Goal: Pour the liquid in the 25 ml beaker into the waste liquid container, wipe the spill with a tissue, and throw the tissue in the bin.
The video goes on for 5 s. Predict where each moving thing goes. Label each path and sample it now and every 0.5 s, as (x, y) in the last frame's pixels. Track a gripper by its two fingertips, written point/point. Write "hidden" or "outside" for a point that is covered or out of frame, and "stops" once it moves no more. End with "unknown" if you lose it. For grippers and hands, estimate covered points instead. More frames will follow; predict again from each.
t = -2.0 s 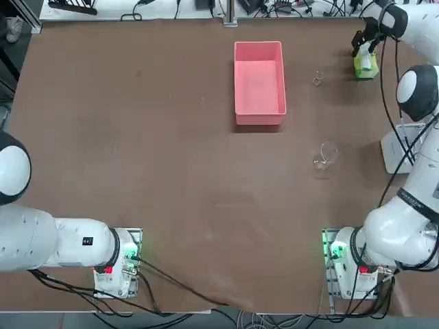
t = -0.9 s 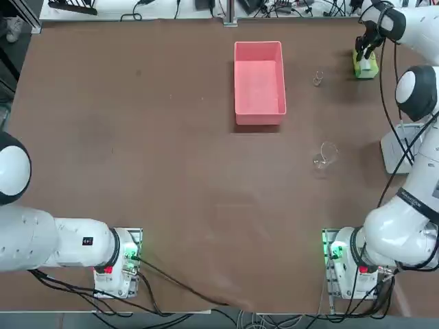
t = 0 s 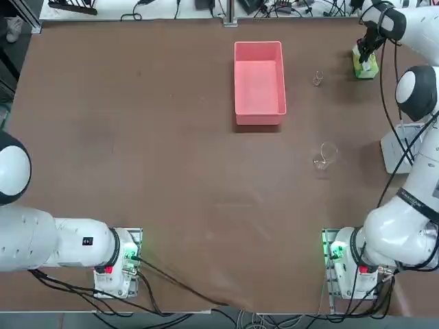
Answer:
white tissue: (364, 59) (364, 58) (367, 53) (369, 47) (361, 45) (341, 40) (318, 42) (299, 47) (292, 54) (291, 59) (289, 64)
right gripper: (361, 62)/(364, 61) (362, 61)/(365, 59) (367, 54)/(371, 53) (370, 48)/(374, 46) (361, 44)/(365, 43) (342, 40)/(345, 39) (320, 41)/(323, 41) (304, 45)/(306, 47) (297, 51)/(299, 54) (294, 57)/(296, 60) (292, 62)/(294, 65)

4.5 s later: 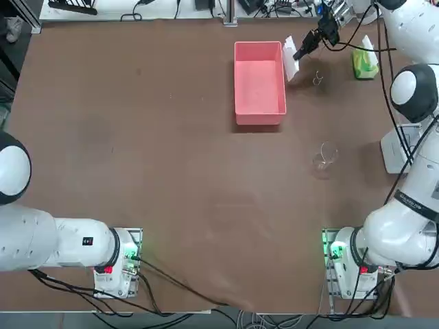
white tissue: (291, 59) (289, 64) (288, 66) (288, 67) (288, 68) (288, 69) (288, 70) (287, 72) (287, 75) stops
right gripper: (294, 57)/(296, 60) (292, 62)/(294, 65) (292, 65)/(294, 68) (291, 66)/(293, 69) (290, 68)/(293, 70) (289, 69)/(291, 72) (288, 71)/(290, 74) (286, 72)/(288, 75) (284, 75)/(286, 77) stops

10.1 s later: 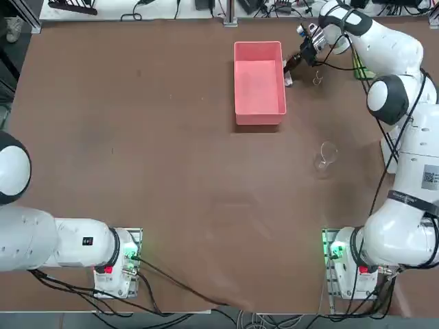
white tissue: (286, 75) (286, 75) (286, 74) (286, 70) (291, 60) (299, 48) (315, 37) (340, 38) (368, 53) (393, 75) (409, 96)
right gripper: (283, 70)/(285, 73) (283, 70)/(285, 73) (283, 69)/(285, 72) (285, 67)/(287, 70) (291, 57)/(293, 60) (300, 46)/(302, 49) (316, 35)/(318, 37) (342, 35)/(344, 38) (370, 50)/(373, 52) (397, 72)/(400, 75) (414, 93)/(417, 96)

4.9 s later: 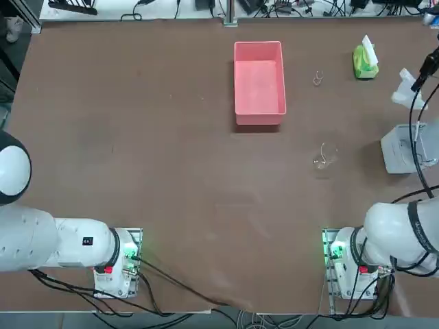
white tissue: (407, 91) (415, 109) (420, 123) (423, 127) (425, 129) (426, 131) (416, 150) stops
right gripper: (412, 88)/(415, 91) (420, 106)/(422, 109) (424, 118)/(427, 121) (426, 123)/(429, 126) (428, 125)/(431, 128) (428, 126)/(431, 129) (427, 125)/(431, 128) (425, 119)/(429, 122) (405, 87)/(414, 88) (380, 56)/(396, 54) (367, 32)/(388, 32)

